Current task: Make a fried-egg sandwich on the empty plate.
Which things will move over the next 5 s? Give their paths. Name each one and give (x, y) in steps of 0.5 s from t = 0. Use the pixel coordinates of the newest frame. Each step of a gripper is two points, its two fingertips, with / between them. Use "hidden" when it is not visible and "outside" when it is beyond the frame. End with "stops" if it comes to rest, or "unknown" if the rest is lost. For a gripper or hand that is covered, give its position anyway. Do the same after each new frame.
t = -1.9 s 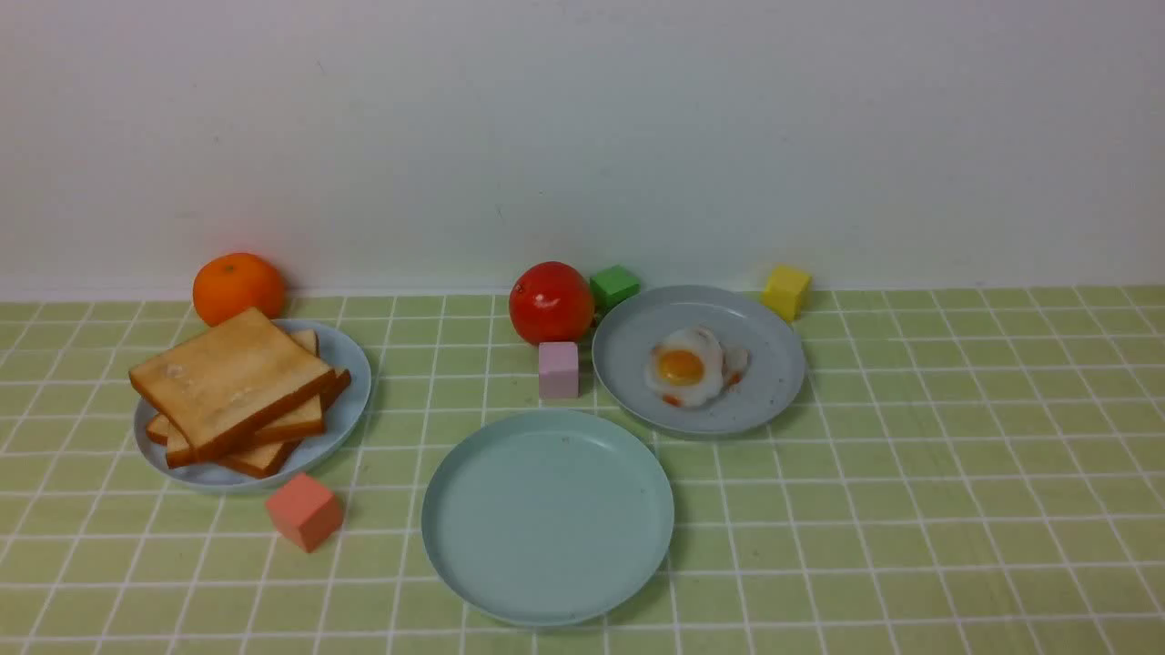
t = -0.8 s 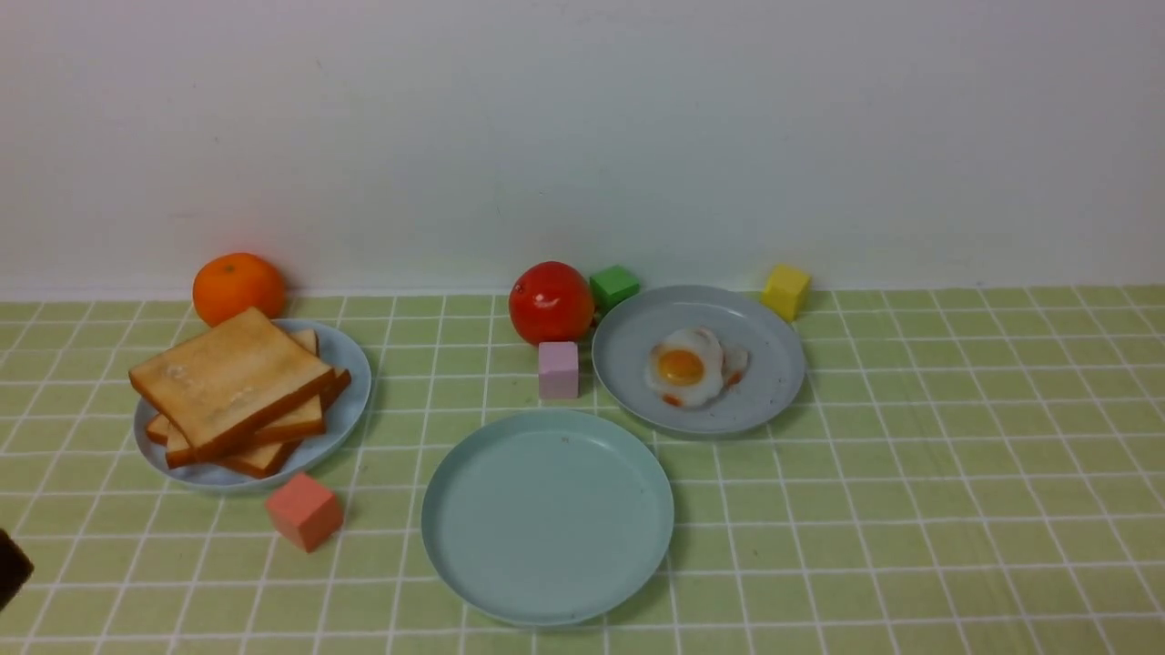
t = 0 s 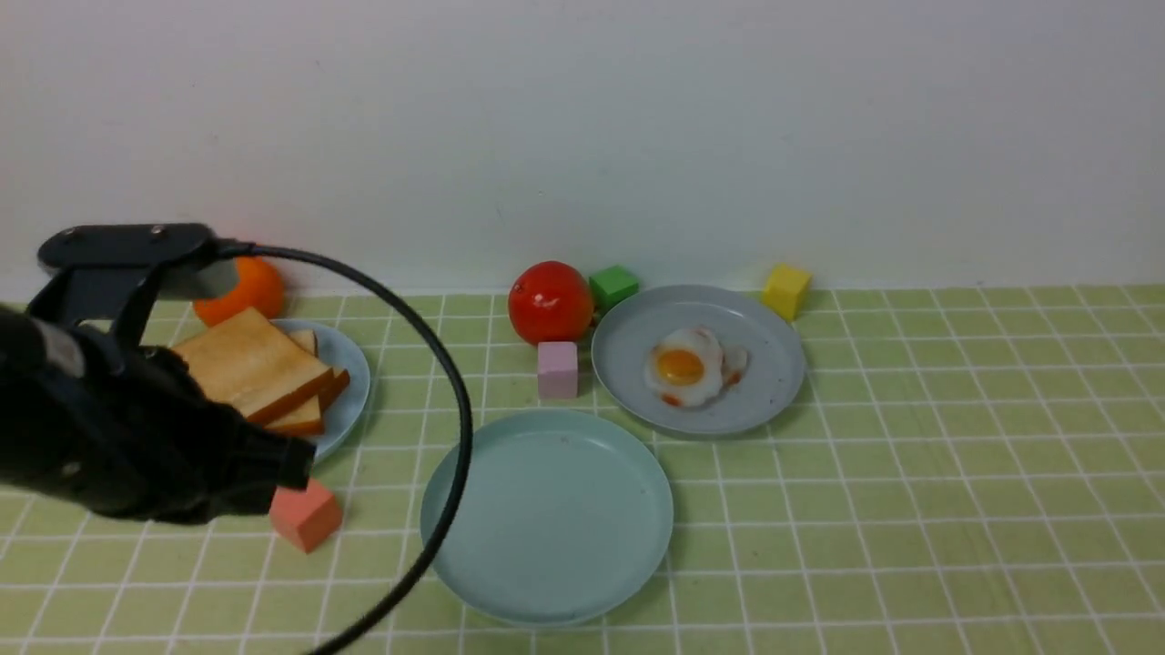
toast slice: (231, 380) (231, 380) (231, 380) (222, 384) (254, 341) (381, 398) (515, 499) (542, 519) stops
robot's left gripper: (254, 505)/(254, 505) (281, 385)/(282, 385) (269, 372)/(314, 404) (271, 392)/(289, 408) (273, 319)/(285, 328) (560, 490)/(568, 503) (570, 518)/(588, 554) (558, 338)/(589, 358) (312, 460)/(312, 460) (295, 458)/(295, 458) (309, 458)/(309, 458)
robot's right gripper: outside outside outside outside outside outside outside (953, 469)/(998, 457) (787, 377)/(821, 374) (710, 319)/(742, 317) (679, 334)/(713, 332)

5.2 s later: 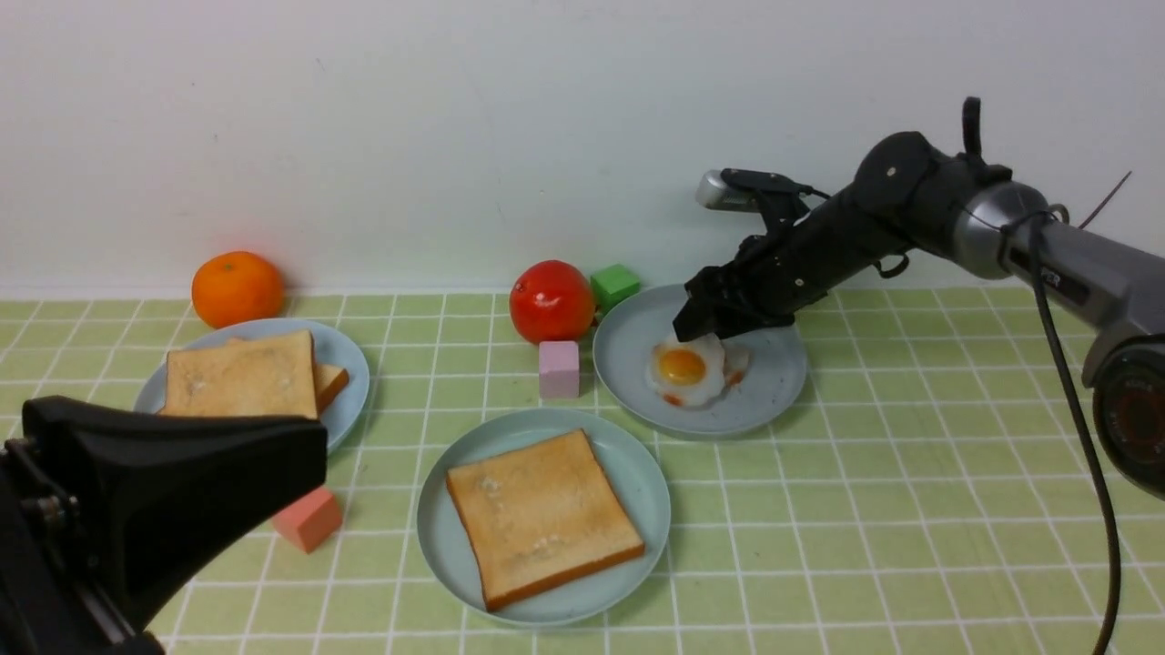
fried egg: (686, 368) (682, 371) (683, 370) (673, 377) (569, 467) (517, 502) (539, 515) stops
robot's left gripper: (309, 459)/(309, 459) (311, 459)/(311, 459) (311, 459)/(311, 459) (290, 468)/(290, 468) (253, 490)/(253, 490) (250, 490)/(251, 491) (247, 501)/(250, 504) (376, 525)/(376, 525) (275, 416)/(276, 417) (215, 401)/(243, 446) (217, 433)/(235, 471)
robot's right gripper: (677, 331)/(712, 330) (674, 338)/(706, 337) (684, 328)/(691, 328) (691, 280)/(698, 280) (553, 395)/(561, 395) (520, 435)/(530, 437) (633, 423)/(671, 423) (934, 361)/(935, 361) outside outside outside

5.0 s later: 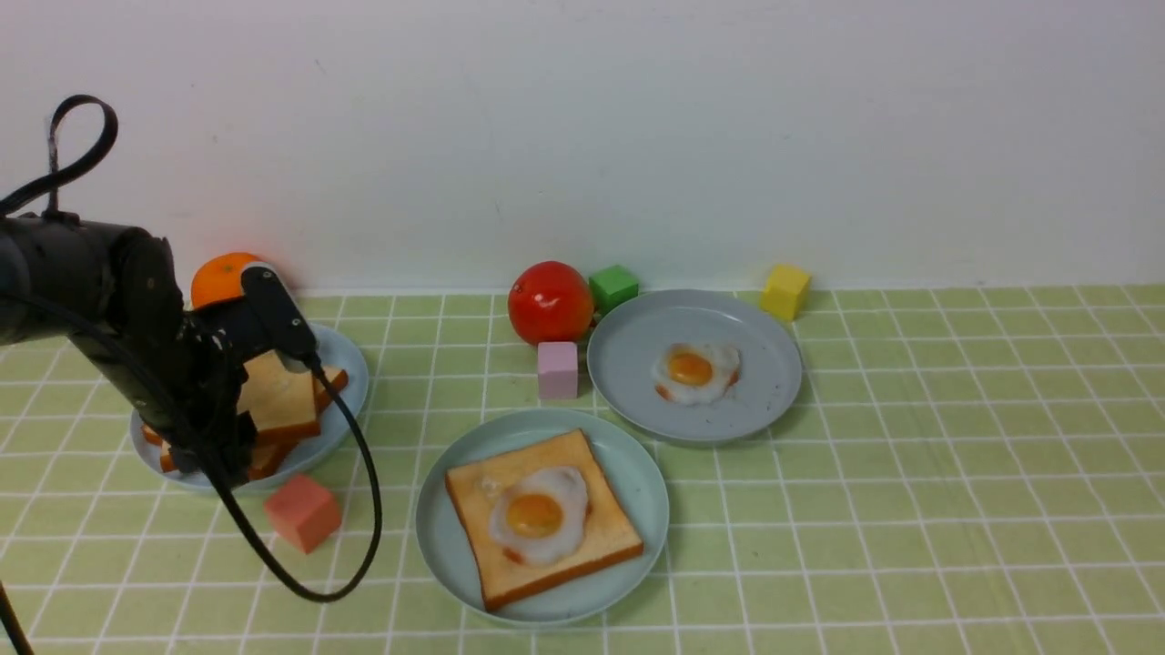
toast slice: (242, 398) (237, 397) (406, 439) (517, 475) (533, 493) (537, 500) (540, 508) stops
robot's left gripper: (217, 433)/(235, 471) (216, 445)/(217, 448) (353, 402)/(356, 405) (512, 529)/(514, 533) (526, 537)/(528, 541) (519, 523)/(536, 557) (544, 461)/(558, 479) (336, 449)/(336, 449) outside outside outside
robot's right gripper: outside outside outside outside outside outside outside outside outside (1154, 603)/(1156, 602) outside

